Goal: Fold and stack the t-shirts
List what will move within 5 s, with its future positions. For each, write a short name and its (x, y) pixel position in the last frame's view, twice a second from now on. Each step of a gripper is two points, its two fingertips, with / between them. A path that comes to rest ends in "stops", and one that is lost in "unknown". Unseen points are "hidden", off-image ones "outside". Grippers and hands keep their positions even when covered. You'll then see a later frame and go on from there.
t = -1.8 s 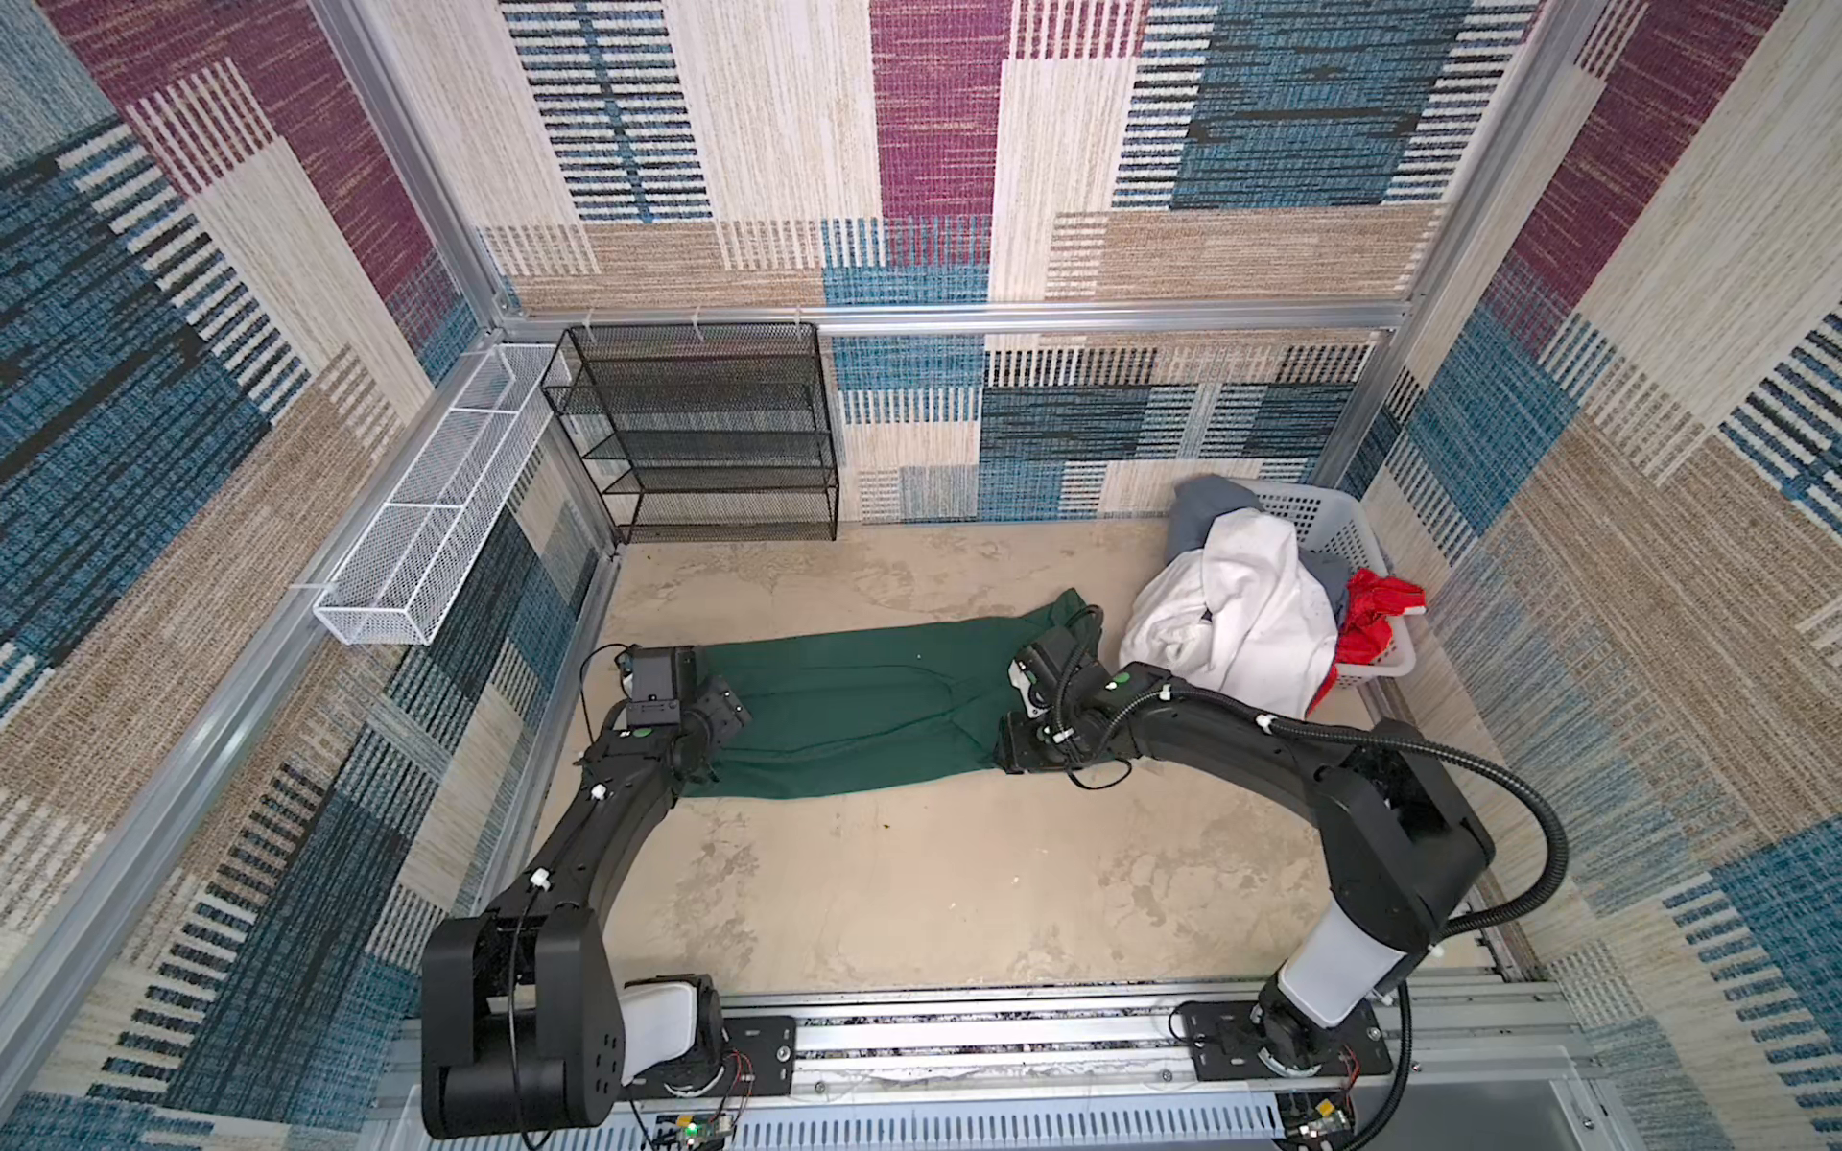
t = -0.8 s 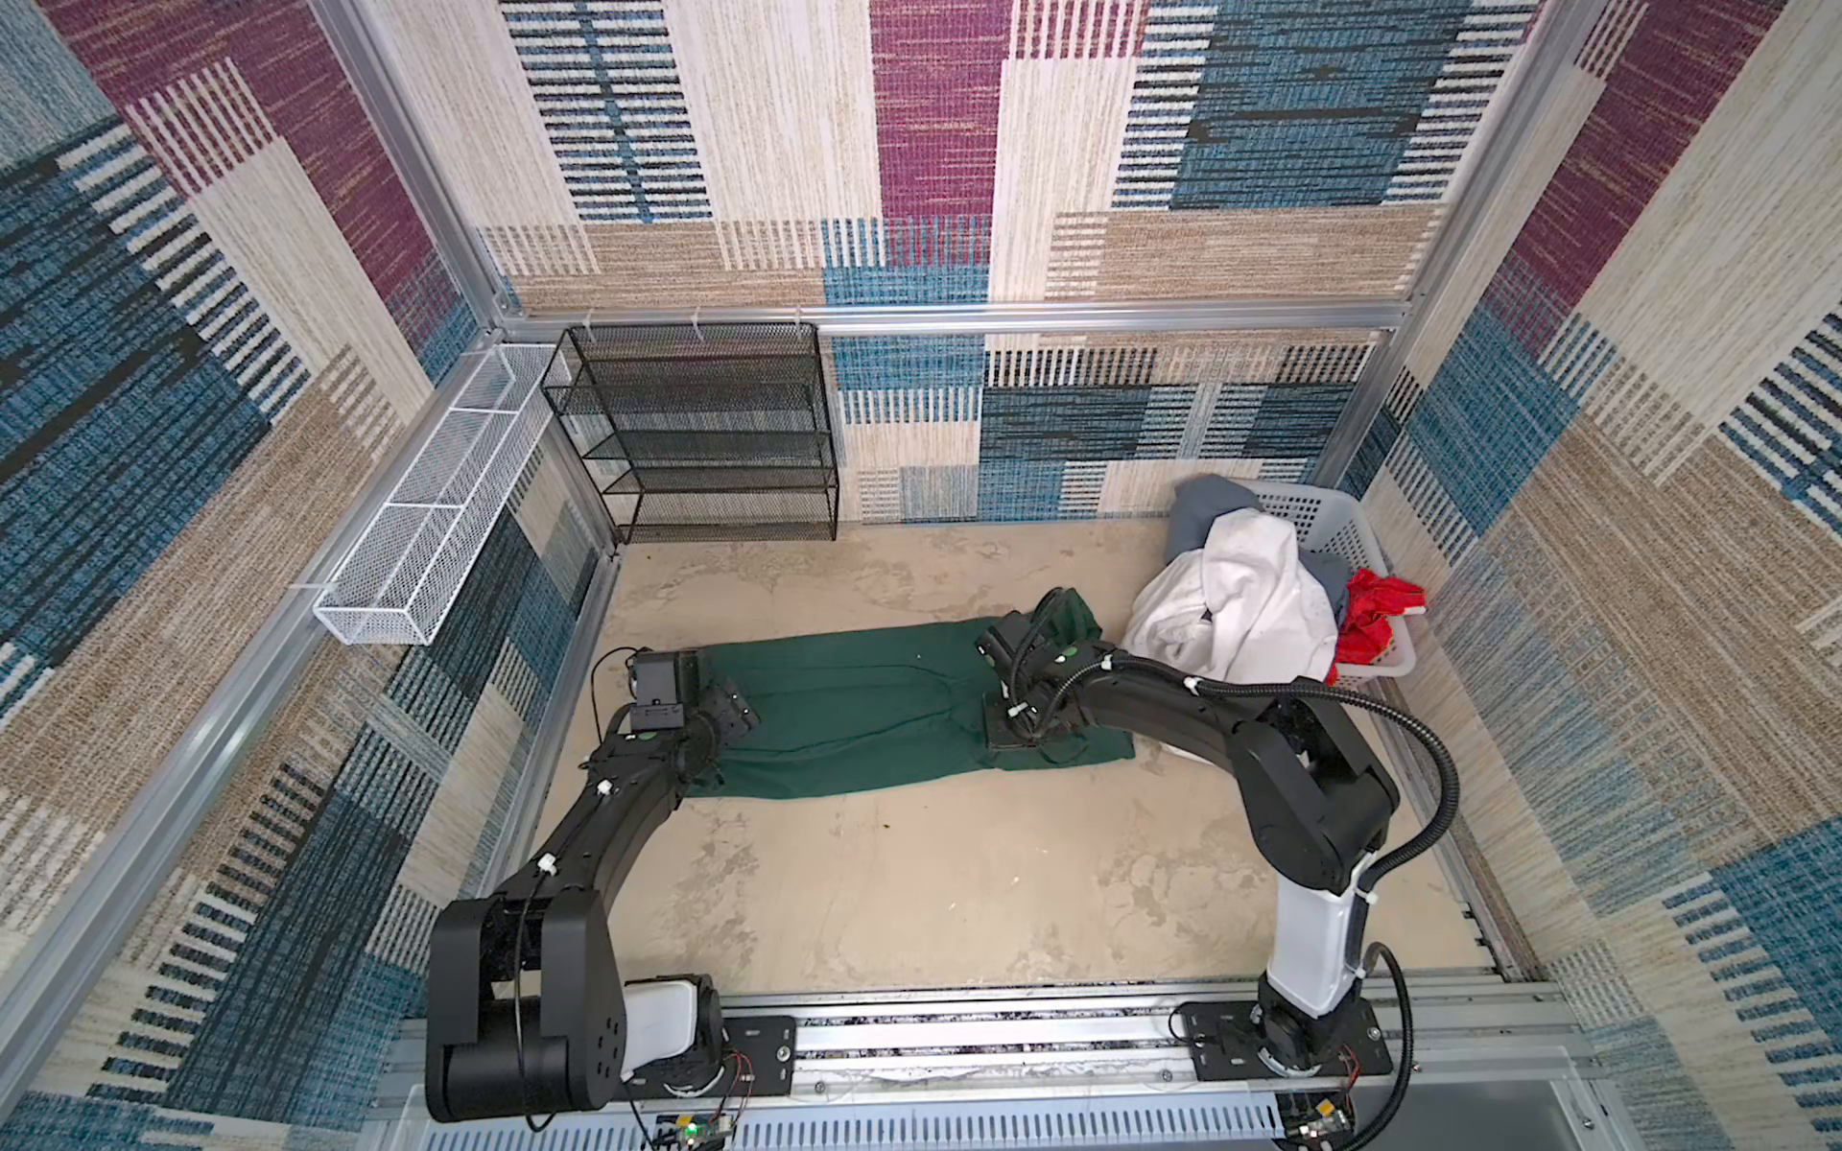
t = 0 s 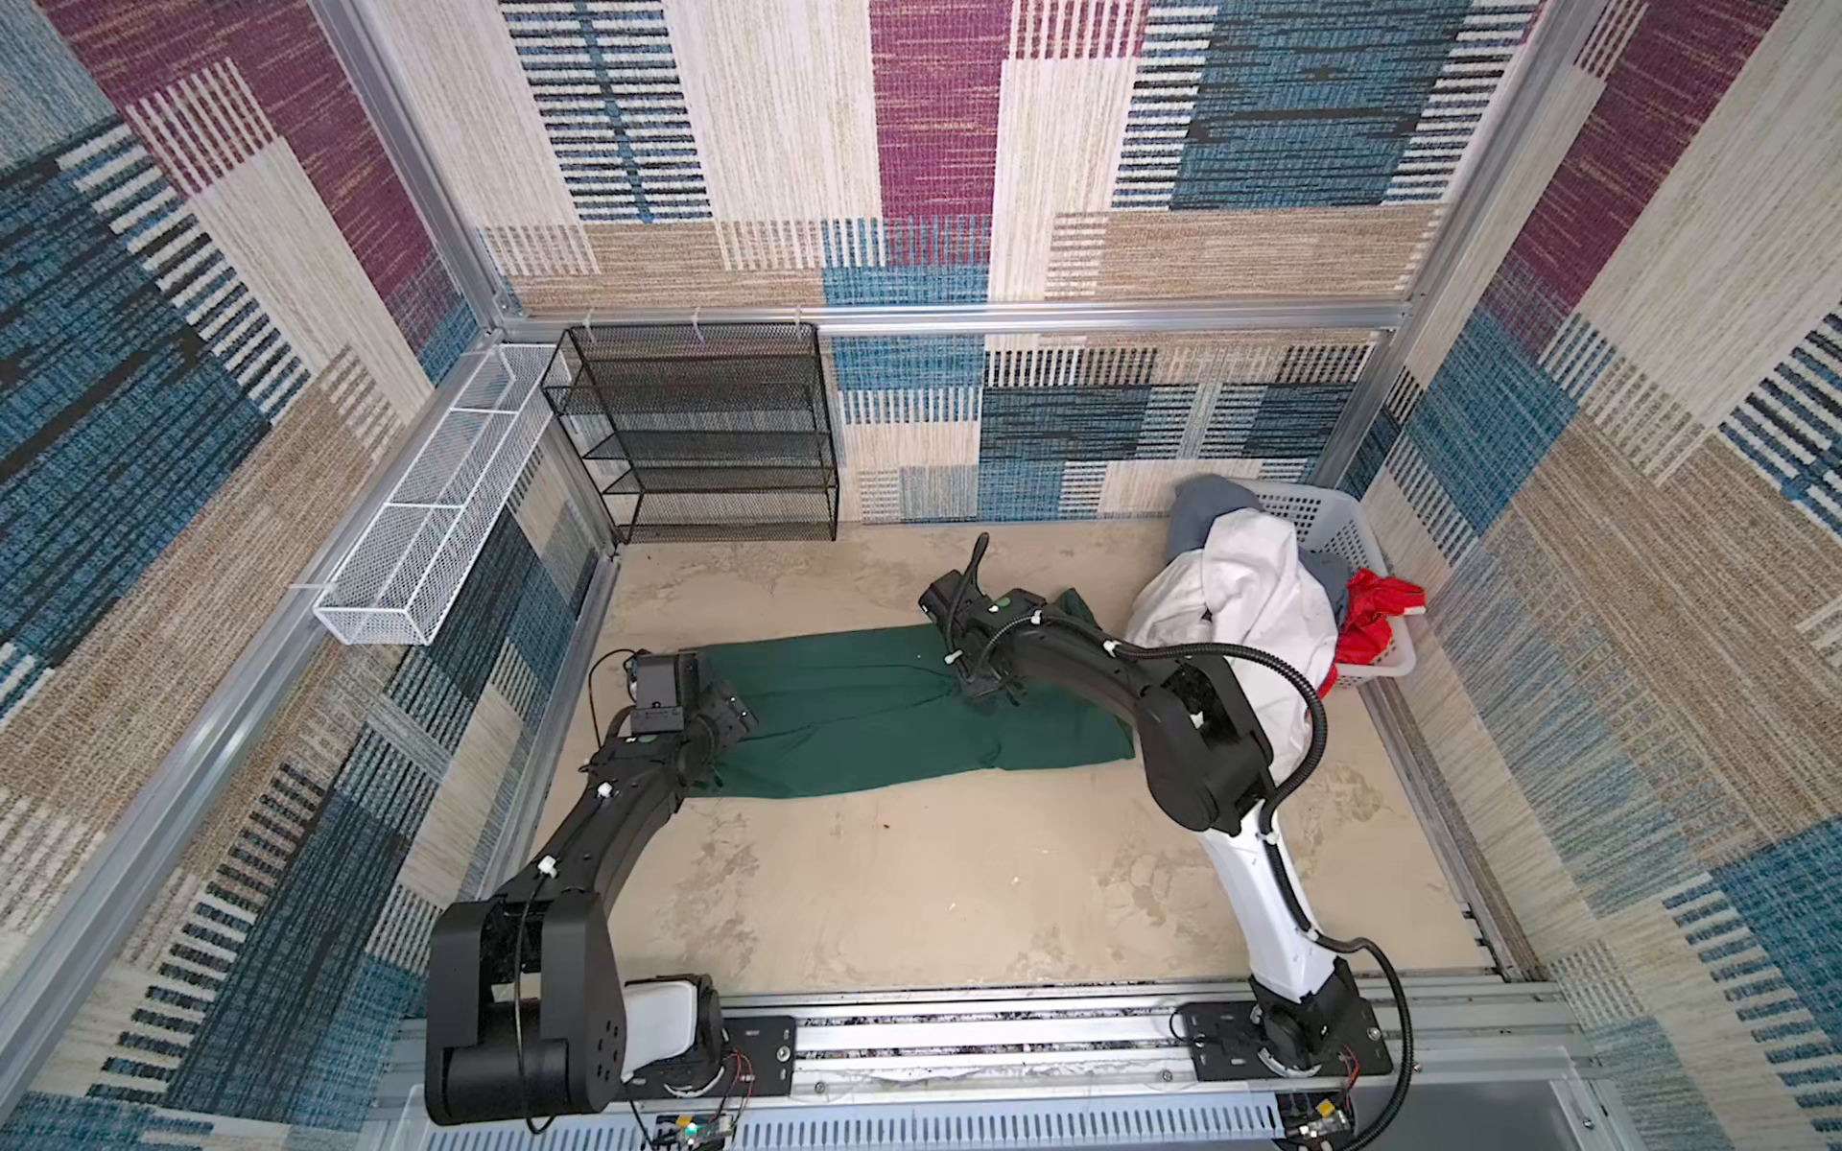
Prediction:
left gripper: (754, 722)/(740, 737) (757, 722)/(743, 737) (760, 722)/(743, 737) (751, 728)/(734, 745) (737, 737)/(711, 763) (734, 722)/(711, 748) (734, 740)/(705, 765) (740, 745)/(711, 768) (725, 745)/(693, 768) (712, 749)/(673, 771) (702, 757)/(656, 774)
right gripper: (958, 673)/(978, 693) (944, 676)/(967, 699) (938, 619)/(958, 639) (984, 610)/(993, 645) (1022, 636)/(1025, 676) stops

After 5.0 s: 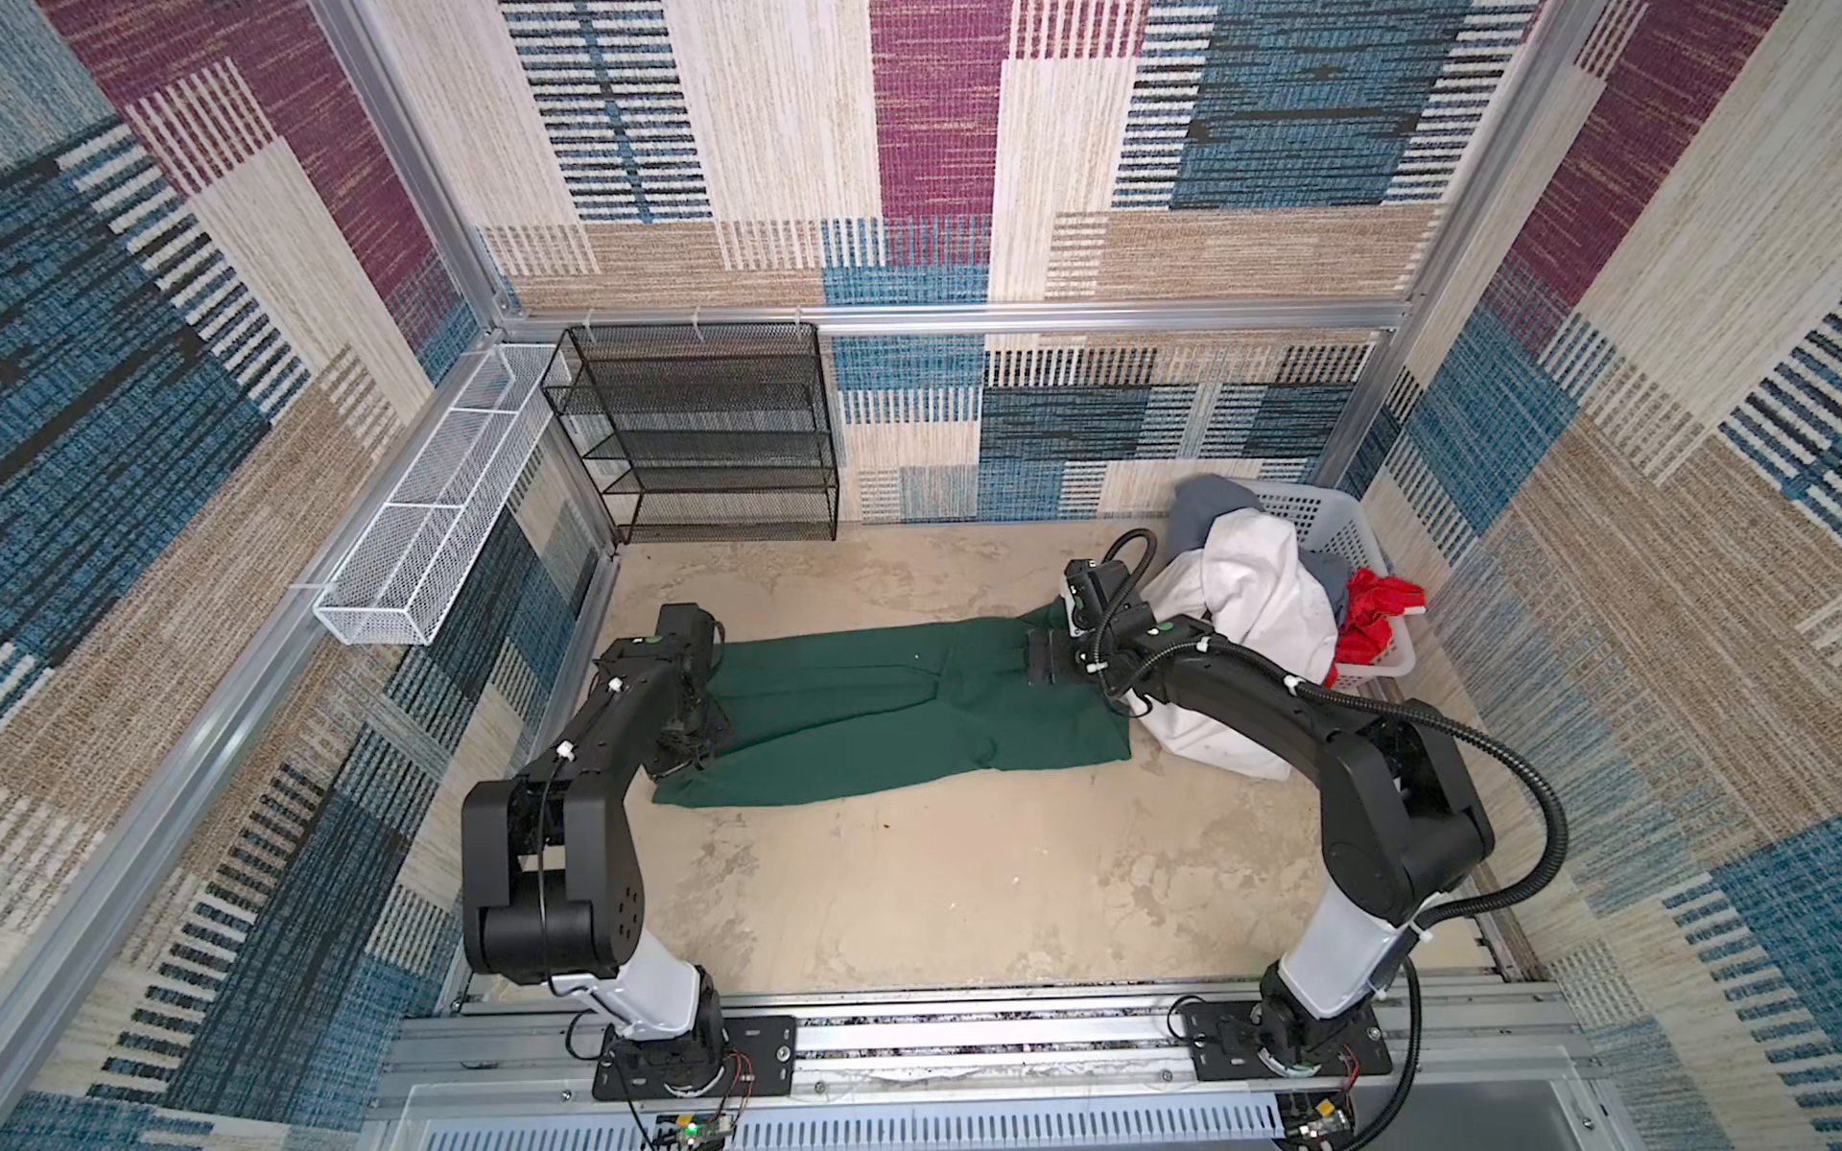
green t-shirt: (892, 708) (892, 708) (892, 708) (892, 708) (887, 702) (883, 696) (878, 691) (868, 688) (858, 686) (855, 687) (867, 705)
left gripper: (702, 757)/(656, 774) (719, 725)/(682, 742) (725, 708)/(694, 728) (809, 740)/(777, 760) (806, 749)/(770, 772) (803, 759)/(764, 785) (800, 768)/(757, 797) (800, 783)/(749, 809) (800, 797)/(741, 821) (821, 815)/(752, 841) (882, 836)/(815, 863)
right gripper: (1027, 639)/(1030, 682) (1033, 647)/(1036, 688) (1030, 639)/(1033, 679) (1025, 636)/(1030, 676) (1019, 619)/(1025, 655) (1013, 601)/(1019, 634) (1007, 584)/(1013, 613) (1003, 584)/(1010, 612) (998, 584)/(1006, 611) (992, 577)/(1000, 601) (1008, 564)/(1011, 593)

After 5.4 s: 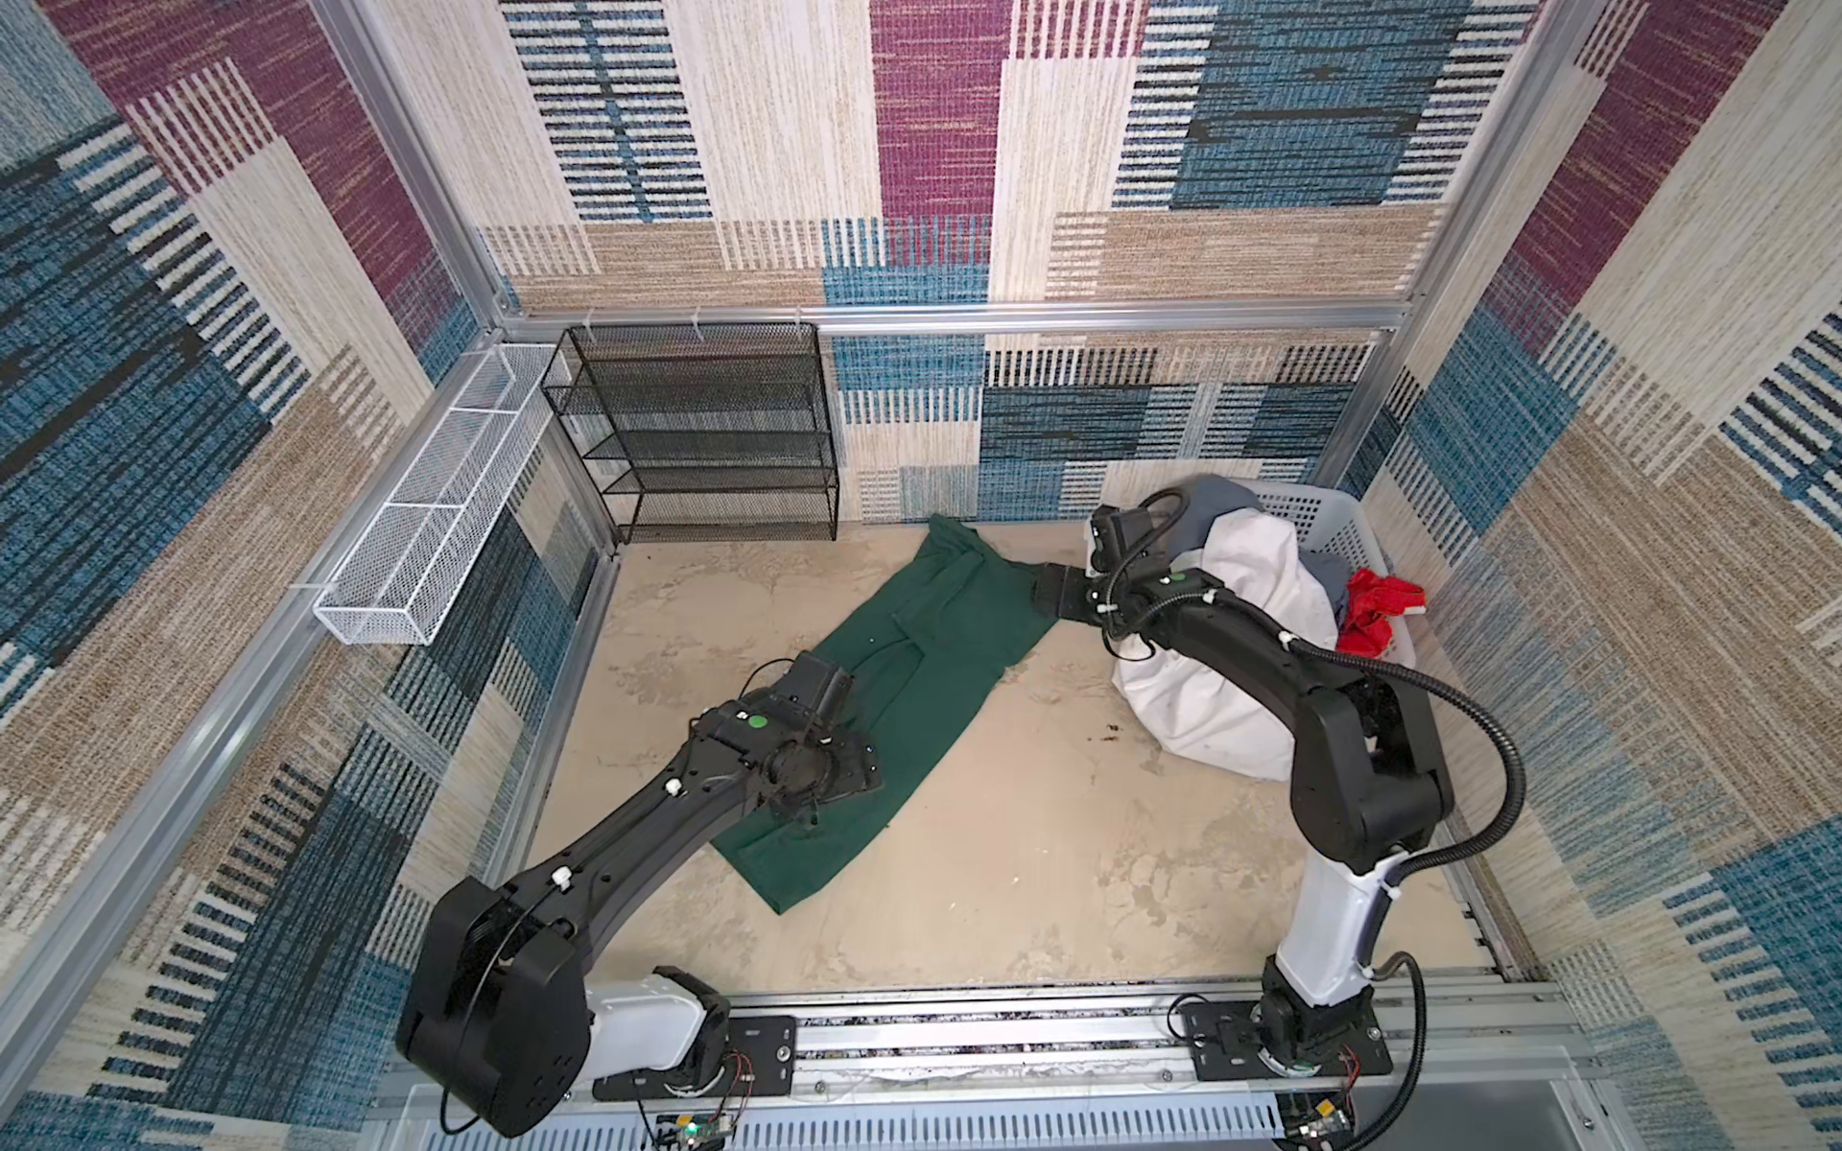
green t-shirt: (869, 705) (869, 705) (866, 705) (895, 693) (907, 691) (929, 696) (956, 705) (956, 705) (956, 705) (957, 694) (960, 667)
left gripper: (875, 774)/(817, 806) (872, 757)/(866, 794) (846, 754)/(846, 794) (887, 803)/(878, 837) (924, 815)/(909, 846) (964, 814)/(948, 843) (1007, 803)/(993, 834) (896, 833)/(892, 862) (870, 860)/(868, 876) (869, 835)/(869, 847) (877, 765)/(875, 776)
right gripper: (1036, 575)/(1036, 607) (1022, 596)/(1025, 616) (1025, 587)/(1027, 604) (1027, 538)/(1030, 555) (1108, 594)/(1096, 619) (1142, 664)/(1125, 693) (1146, 745)/(1128, 774) (1086, 810)/(1065, 842) (1055, 847)/(1042, 872) (1053, 840)/(1048, 854) (1053, 774)/(1048, 787)

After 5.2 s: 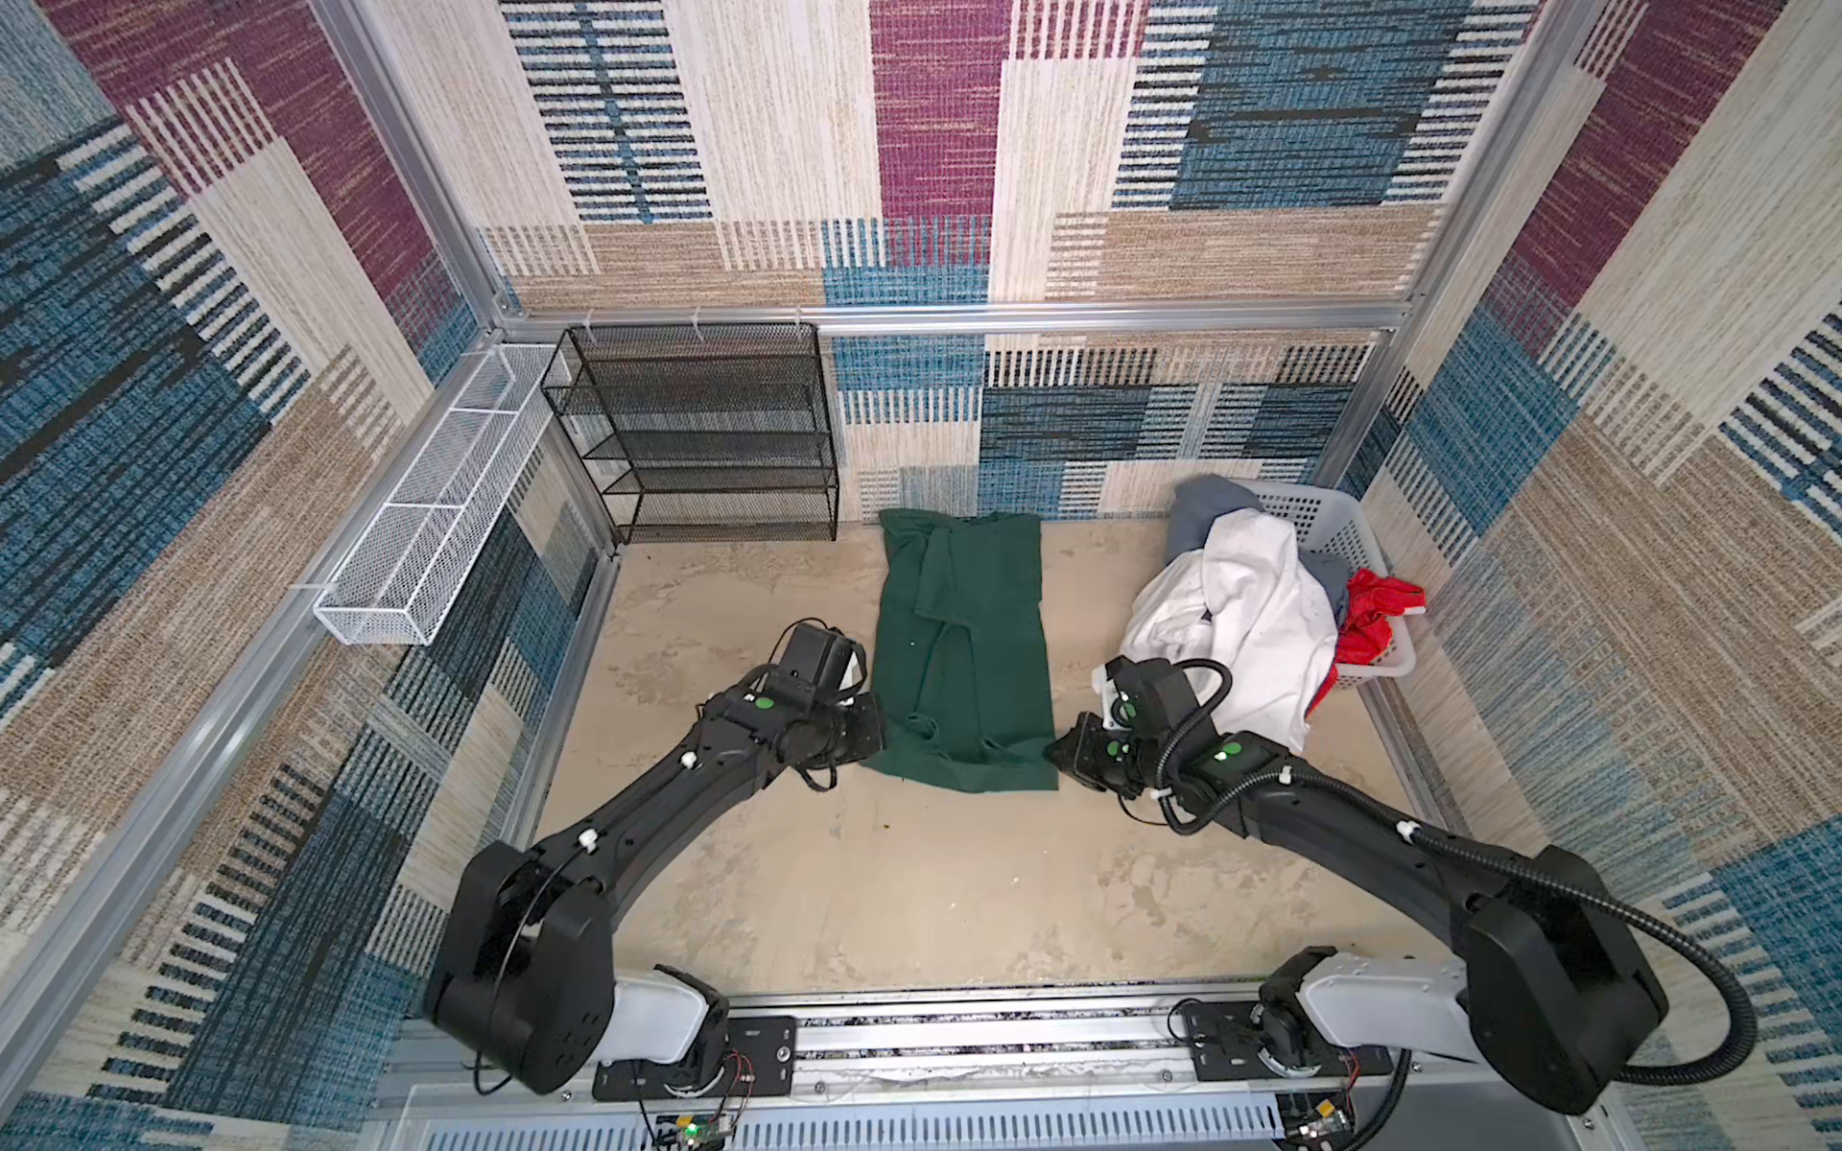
left gripper: (881, 737)/(878, 748) (893, 666)/(890, 678) (907, 609)/(904, 628) (893, 608)/(893, 641) (875, 681)/(878, 711) (882, 705)/(886, 728) (886, 710)/(890, 728) (885, 713)/(887, 728) (884, 716)/(884, 728) (887, 699)/(887, 711) (898, 760)/(895, 771)
right gripper: (1053, 748)/(1048, 760) (1048, 667)/(1044, 679) (1045, 596)/(1034, 619) (1075, 614)/(1053, 645) (1085, 674)/(1059, 704) (1072, 695)/(1053, 718) (1063, 706)/(1051, 724) (1060, 717)/(1052, 732) (1056, 728)/(1053, 740) (1050, 716)/(1048, 725) (1045, 754)/(1042, 765)

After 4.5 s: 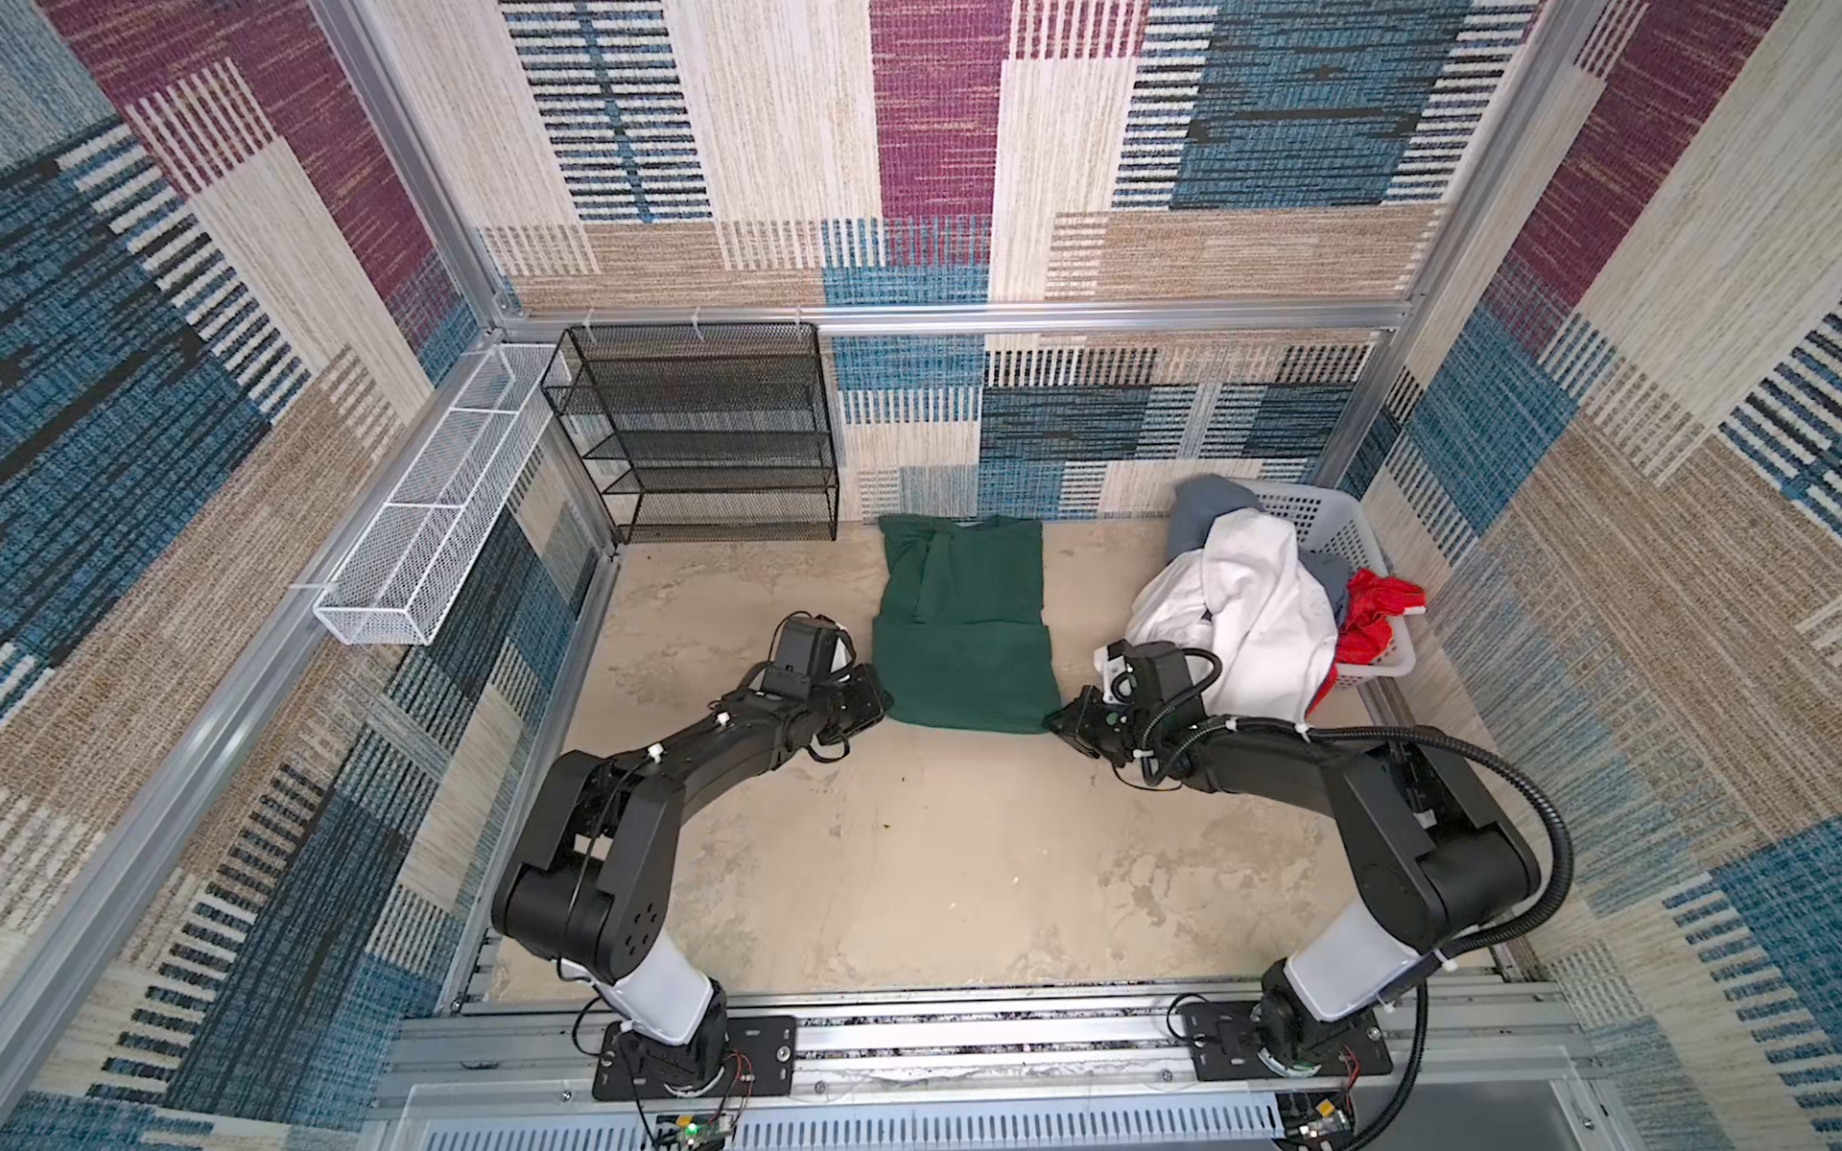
green t-shirt: (964, 627) (947, 668) (932, 711) (927, 722) (924, 725) (922, 718) (921, 711) (920, 697) (917, 679) stops
left gripper: (887, 699)/(887, 711) (898, 760)/(895, 771) (884, 829)/(884, 843) (875, 818)/(875, 832) (866, 795)/(866, 809) (856, 754)/(856, 768) (847, 713)/(847, 727) (846, 670)/(848, 684) (851, 625)/(855, 640) (854, 593)/(861, 611) (851, 610)/(862, 639)
right gripper: (1050, 716)/(1048, 725) (1045, 754)/(1042, 765) (1042, 774)/(1039, 786) (1033, 763)/(1032, 775) (1023, 740)/(1023, 751) (1012, 696)/(1012, 708) (1000, 653)/(1000, 665) (990, 617)/(987, 630) (980, 586)/(973, 601) (976, 566)/(965, 586) (993, 593)/(981, 623)

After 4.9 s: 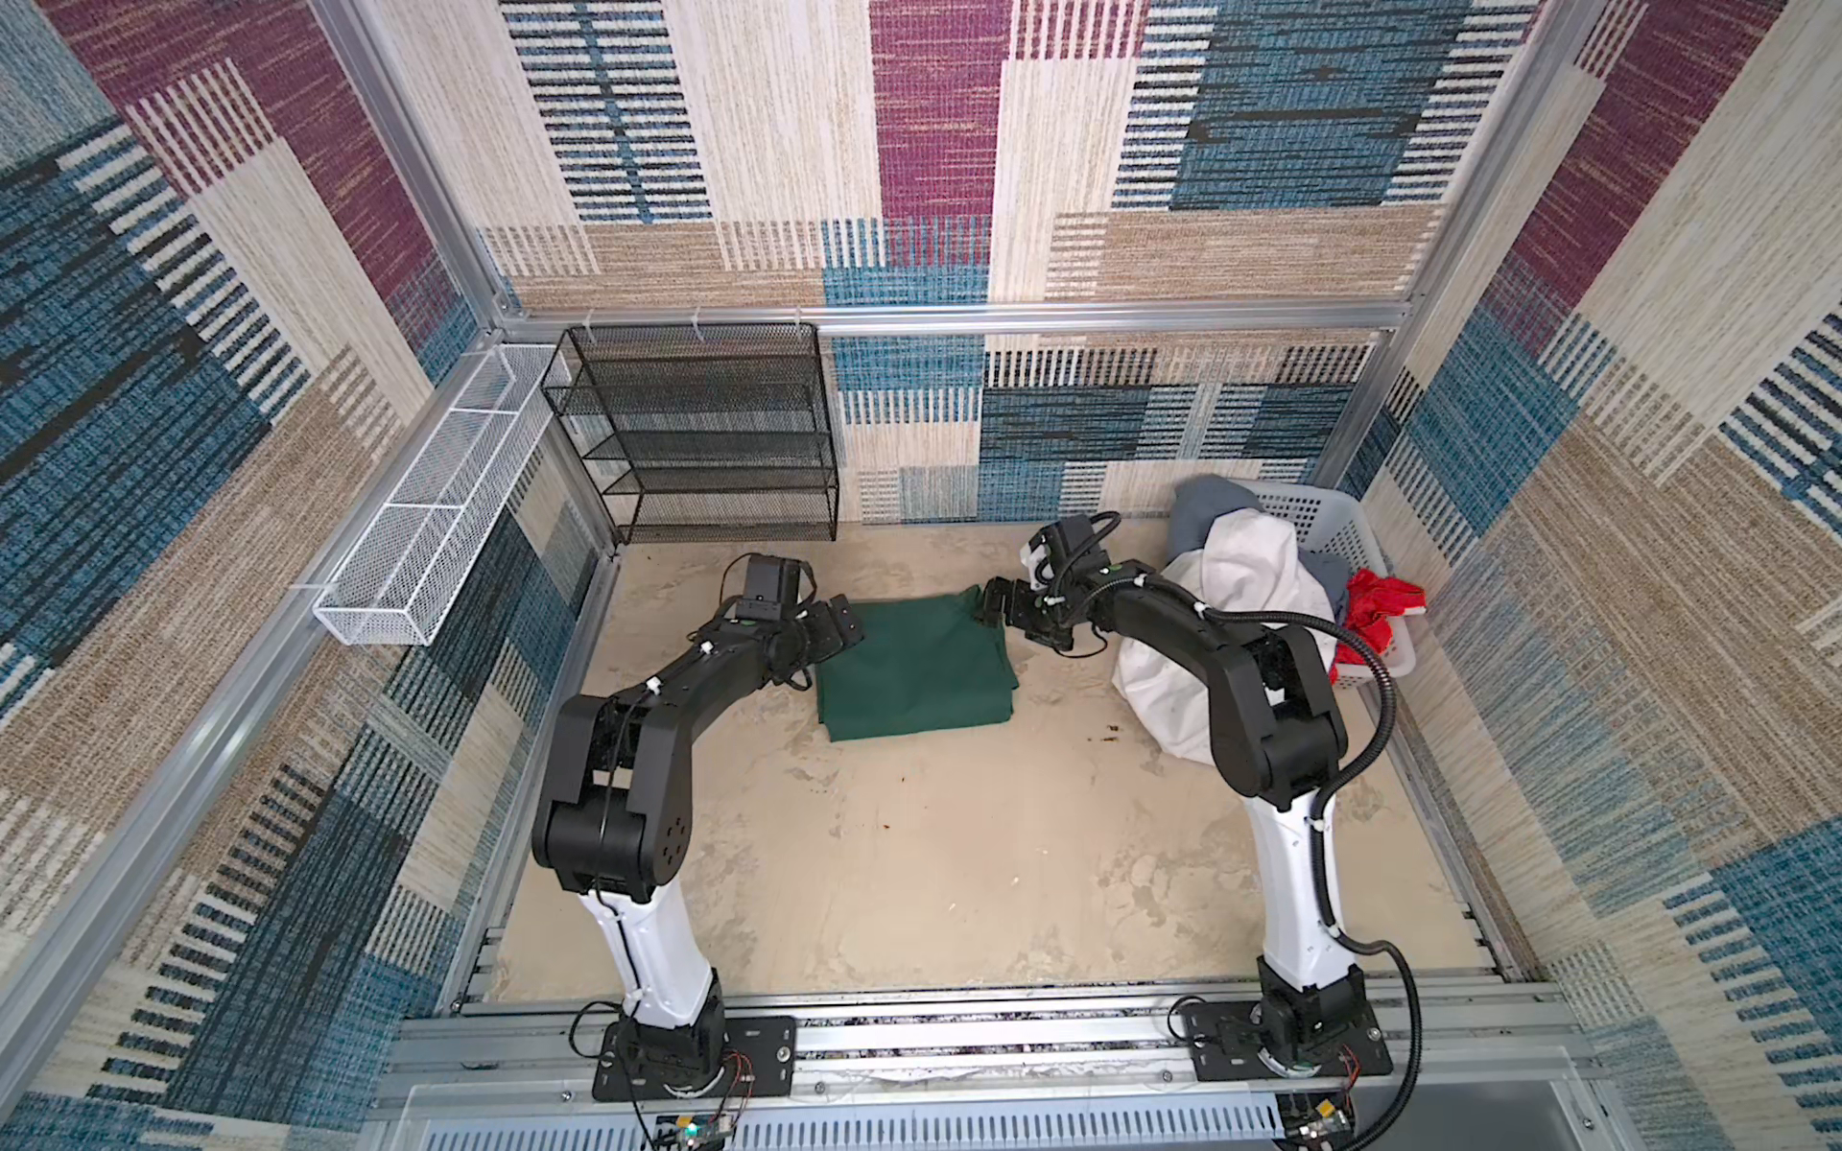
green t-shirt: (915, 665) (915, 665) (906, 664) (898, 662) (856, 658) (768, 640) (710, 627) (694, 624) stops
left gripper: (849, 604)/(861, 636) (861, 633)/(866, 653) (855, 630)/(856, 648) (850, 626)/(846, 642) (813, 619)/(808, 633) (739, 602)/(732, 616) (691, 594)/(680, 608) (682, 604)/(656, 619) (777, 650)/(685, 665) (789, 679)/(679, 691) (789, 722)/(688, 722)
right gripper: (990, 584)/(978, 616) (1004, 627)/(990, 653) (1006, 627)/(989, 655) (1007, 627)/(988, 658) (1017, 622)/(997, 653) (1040, 623)/(1022, 655) (1052, 634)/(1034, 665) (1062, 627)/(1045, 659) (1125, 633)/(1120, 682) (1186, 671)/(1166, 725) (1220, 696)/(1197, 751)

